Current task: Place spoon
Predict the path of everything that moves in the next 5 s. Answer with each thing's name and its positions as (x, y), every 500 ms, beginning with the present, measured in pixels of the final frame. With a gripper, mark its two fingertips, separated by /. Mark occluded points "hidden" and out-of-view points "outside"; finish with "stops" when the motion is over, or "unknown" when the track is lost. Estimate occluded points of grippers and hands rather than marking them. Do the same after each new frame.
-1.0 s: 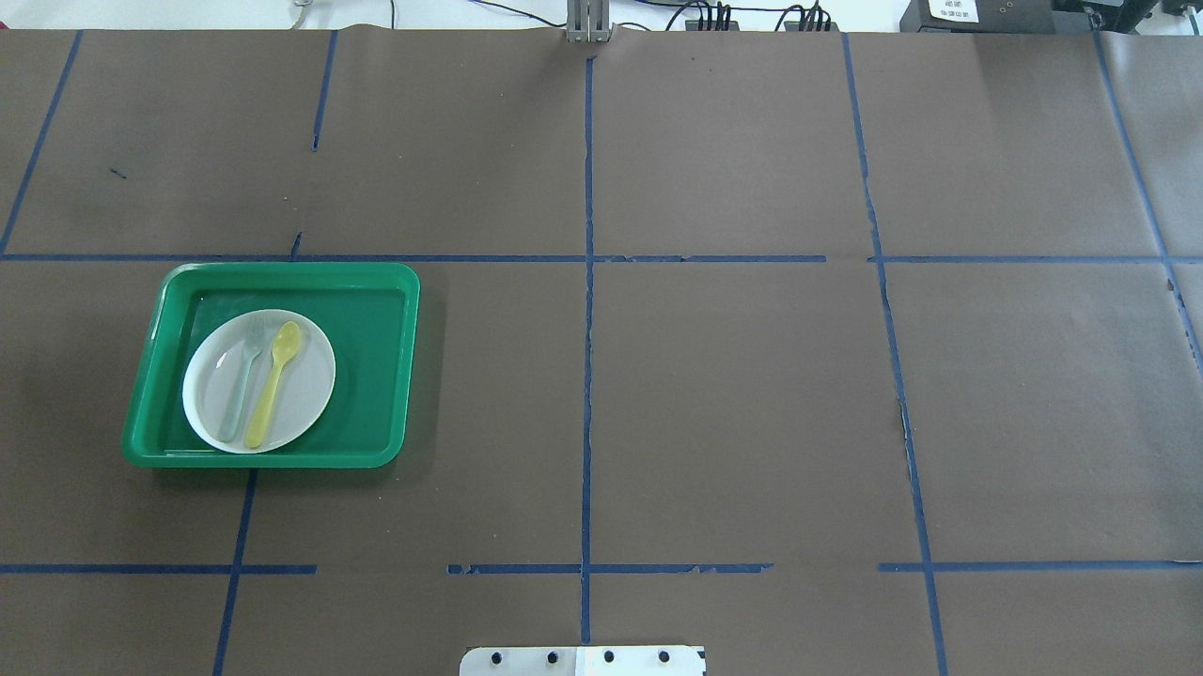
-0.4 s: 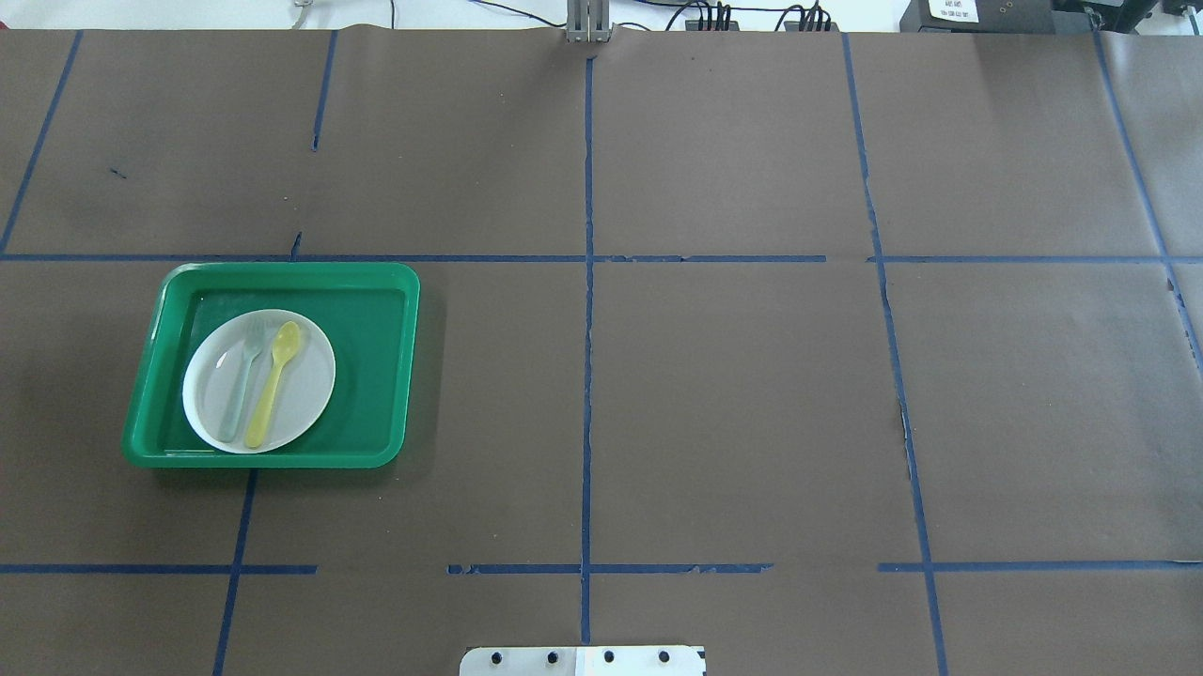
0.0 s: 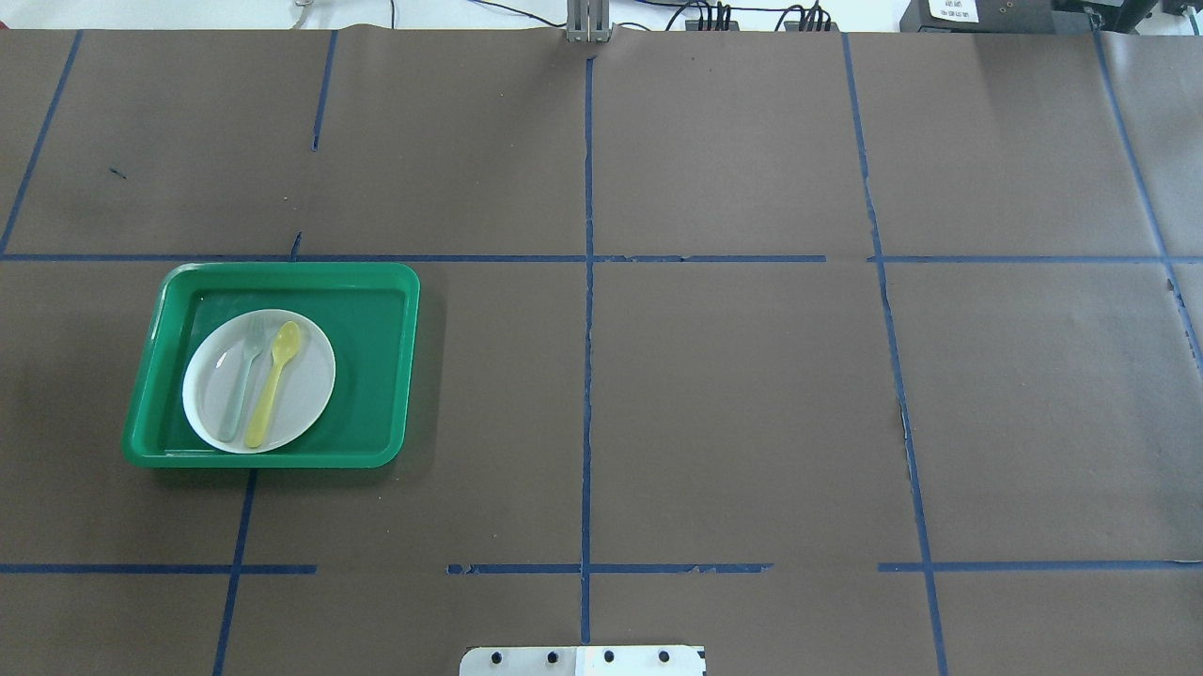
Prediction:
yellow plastic spoon: (274, 379) (274, 379) (274, 379) (274, 379) (274, 379) (274, 379) (283, 380) (304, 380) (325, 381) (343, 375) (360, 368)
robot's left gripper: outside outside (143, 243)/(208, 254) (228, 324)/(290, 336) (243, 355)/(299, 367) (244, 367)/(297, 378) (265, 374)/(281, 378) (273, 380)/(284, 382) (314, 378)/(325, 377) (353, 367)/(364, 366) (358, 366)/(369, 365)

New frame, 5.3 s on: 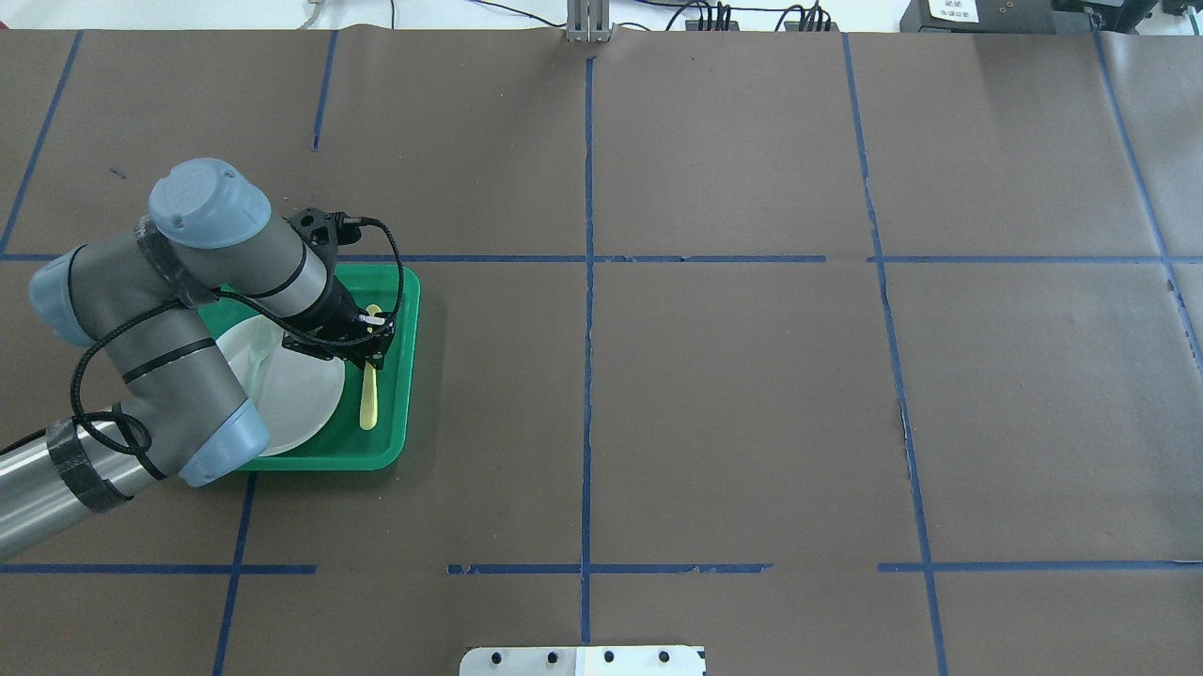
robot's left gripper: (358, 361)/(371, 361) (345, 352)/(381, 353) (313, 268)/(355, 265) (195, 161)/(244, 156) outside/(57, 149) outside outside outside outside stops

